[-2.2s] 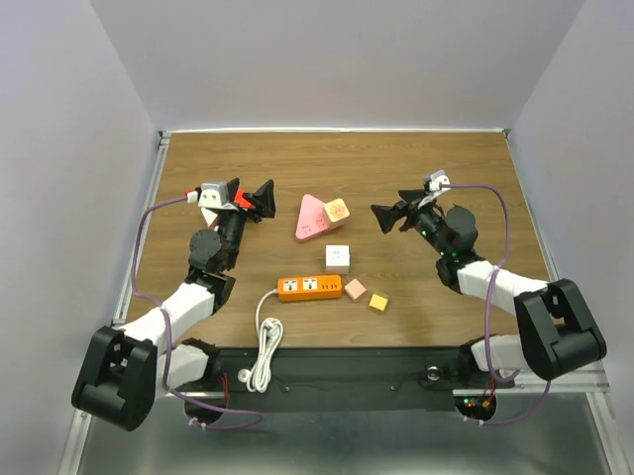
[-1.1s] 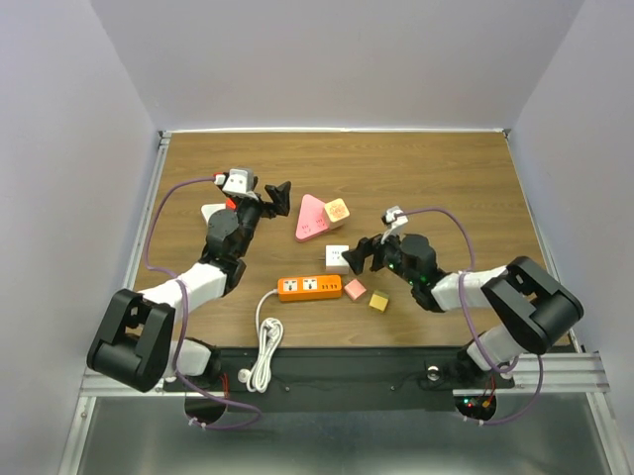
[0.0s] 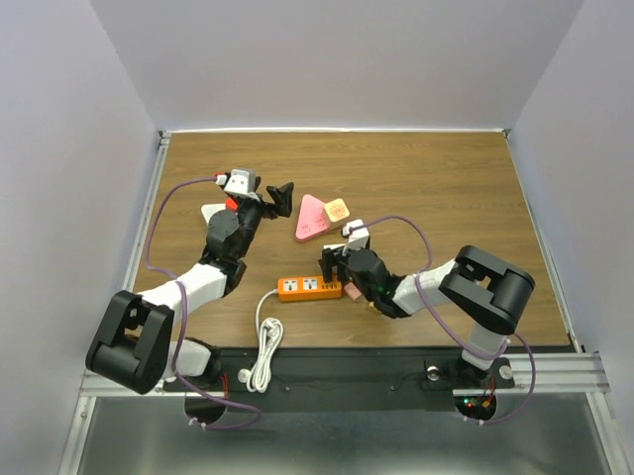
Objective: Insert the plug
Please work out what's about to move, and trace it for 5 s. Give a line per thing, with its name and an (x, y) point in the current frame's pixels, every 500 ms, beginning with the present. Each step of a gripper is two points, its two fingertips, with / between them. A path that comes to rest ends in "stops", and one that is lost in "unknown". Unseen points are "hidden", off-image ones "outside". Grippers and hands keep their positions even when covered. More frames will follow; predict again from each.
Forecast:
white cube plug adapter: (336, 257) (338, 254) (339, 258) (341, 261) (339, 264) (340, 259) (335, 243) (325, 215) (326, 210) (330, 218) (332, 224)
robot's left gripper: (261, 177)/(292, 182) (283, 203)/(307, 210) (309, 223)/(325, 238) (320, 235)/(333, 252) (331, 261)/(340, 272) (339, 270)/(344, 276) (336, 242)/(343, 259) (315, 211)/(326, 230) (323, 198)/(330, 223) (326, 214)/(329, 239) (328, 217)/(331, 243)
robot's right gripper: (320, 258)/(345, 249) (325, 257)/(346, 244) (327, 266)/(342, 245) (328, 276)/(340, 250) (327, 277)/(338, 252) (329, 279)/(340, 254) (324, 270)/(343, 235) (325, 248)/(341, 209) (336, 237)/(344, 198) (338, 246)/(337, 207) (337, 244)/(331, 216)

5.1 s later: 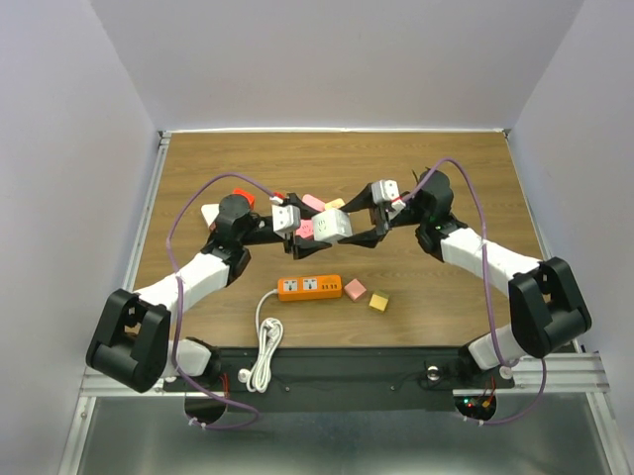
white cube plug adapter: (332, 226) (337, 209) (336, 198) (322, 202) (316, 206) (322, 193) (326, 179) (323, 183) (320, 192) (320, 196) (322, 203)
robot's left gripper: (328, 218)/(331, 243) (315, 200)/(327, 227) (266, 173)/(293, 186) (246, 172)/(276, 175) (248, 170)/(277, 173) (263, 175)/(289, 188) (291, 182)/(314, 204) (299, 195)/(321, 217) (301, 195)/(323, 217) (308, 189)/(329, 211) (315, 192)/(330, 212)
robot's right gripper: (337, 243)/(332, 217) (335, 227)/(338, 203) (331, 209)/(343, 192) (312, 215)/(326, 201) (311, 211)/(327, 199) (317, 201)/(334, 190) (319, 177)/(339, 169) (315, 188)/(332, 179) (314, 199)/(331, 190) (313, 204)/(329, 194) (311, 207)/(332, 193)

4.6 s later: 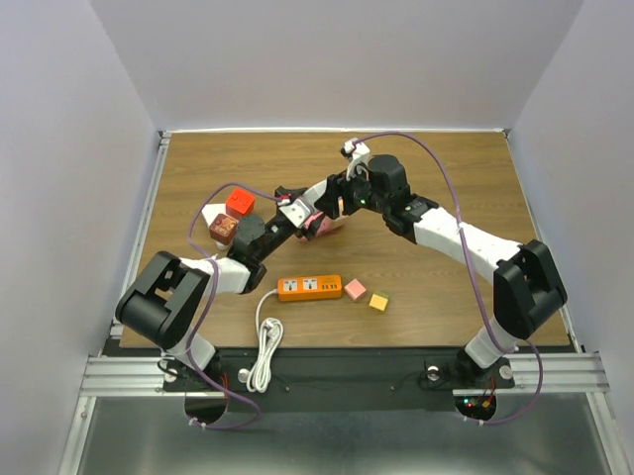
white cube plug adapter: (320, 197) (323, 204) (324, 200) (326, 219) (331, 239) (331, 237) (331, 237) (330, 237) (340, 214) (333, 210) (317, 219)
robot's left gripper: (309, 189)/(328, 210) (318, 193)/(333, 213) (316, 189)/(329, 211) (318, 206)/(324, 233) (326, 226)/(327, 253) (327, 224)/(328, 250) (327, 224)/(328, 251) (326, 223)/(327, 250) (304, 192)/(317, 218) (273, 168)/(296, 184) (263, 167)/(288, 179)
robot's right gripper: (313, 204)/(329, 195) (311, 205)/(334, 189) (337, 193)/(365, 175) (344, 255)/(355, 219) (340, 257)/(345, 218) (331, 264)/(333, 224) (325, 253)/(328, 216) (326, 250)/(328, 223) (330, 227)/(342, 205) (324, 215)/(340, 200) (305, 227)/(320, 212)

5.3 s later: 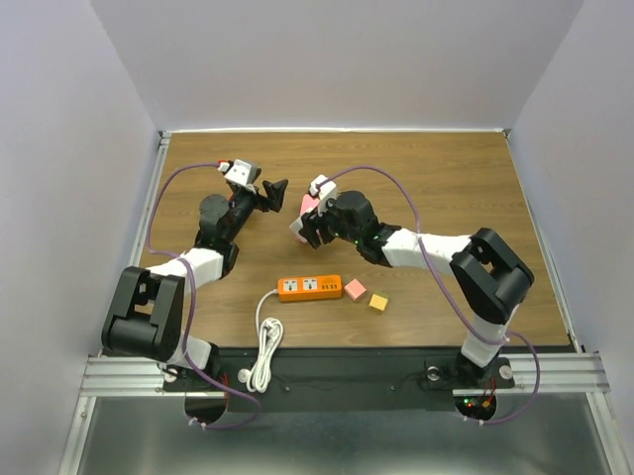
white cube plug adapter: (306, 228) (308, 223) (308, 221) (308, 223) (309, 225) (309, 225) (308, 222) (306, 217) (305, 215) (303, 209) (303, 202)
pink triangular power socket: (314, 220) (314, 220) (314, 220) (314, 220) (314, 220) (314, 219) (313, 216) (312, 212) (310, 210) (308, 204) (307, 197)
robot's right gripper: (300, 230)/(315, 216) (303, 224)/(321, 212) (302, 224)/(320, 212) (301, 225)/(320, 214) (303, 228)/(321, 217) (305, 226)/(324, 216) (303, 224)/(323, 214) (301, 220)/(321, 211) (299, 217)/(319, 209) (298, 212)/(318, 205) (296, 202)/(316, 195)

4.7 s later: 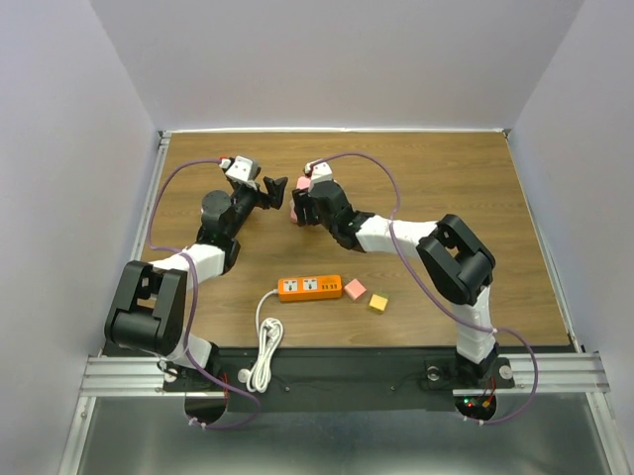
white cube plug adapter: (303, 206) (302, 199) (303, 193) (317, 206) (324, 213) (329, 219) (331, 219) (334, 220) (339, 221) (342, 223) (344, 224)
pink triangular power socket: (308, 201) (307, 195) (307, 187) (311, 192) (318, 199) (323, 205) (325, 206) (329, 207) (333, 209) (336, 210) (338, 210)
robot's left gripper: (261, 167)/(287, 177) (264, 165)/(288, 174) (254, 164)/(278, 168) (255, 162)/(279, 167) (270, 158)/(292, 164) (287, 162)/(305, 170) (304, 168)/(321, 179) (314, 167)/(329, 178) (316, 171)/(331, 182) (321, 188)/(336, 199) (325, 192)/(337, 201)
robot's right gripper: (298, 207)/(318, 201) (298, 202)/(317, 195) (299, 196)/(318, 186) (311, 215)/(327, 202) (322, 228)/(338, 214) (327, 229)/(344, 216) (328, 228)/(344, 216) (332, 229)/(349, 216) (336, 230)/(353, 217) (340, 233)/(357, 220) (341, 233)/(357, 220)

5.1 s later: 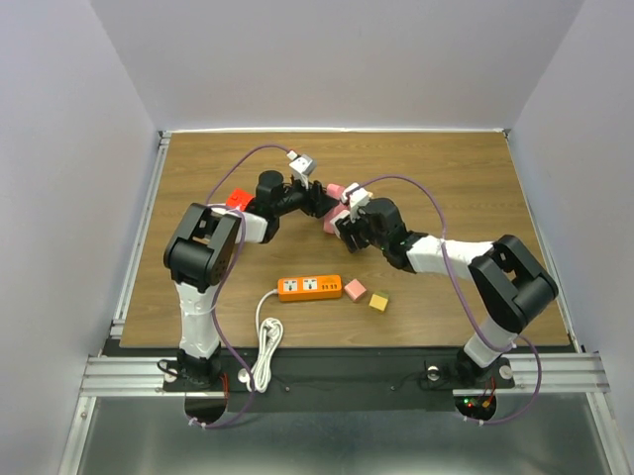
white cube plug adapter: (344, 225) (345, 217) (352, 210) (352, 212) (347, 224) (339, 235) (319, 225) (324, 223) (326, 228) stops
pink triangular power socket: (339, 210) (339, 208) (320, 205) (321, 226) (315, 224) (307, 226) (309, 226) (311, 226) (309, 225) (311, 223) (313, 220)
beige cube plug adapter: (362, 203) (361, 200) (341, 195) (338, 207) (332, 203) (320, 203) (321, 202) (321, 202) (319, 202) (324, 201) (328, 200)
robot's left gripper: (327, 192)/(338, 200) (329, 190)/(339, 198) (306, 197)/(315, 199) (305, 223)/(315, 222) (293, 222)/(308, 221) (278, 228)/(299, 227) (279, 214)/(300, 215) (282, 212)/(300, 213) (282, 215)/(300, 217) (283, 218)/(302, 220) (291, 205)/(304, 207)
robot's right gripper: (341, 234)/(358, 221) (342, 228)/(359, 214) (346, 221)/(365, 208) (345, 225)/(363, 211) (341, 237)/(357, 222) (337, 248)/(349, 230) (321, 238)/(328, 218) (326, 233)/(334, 214) (328, 239)/(336, 220) (327, 243)/(335, 224) (323, 246)/(331, 226)

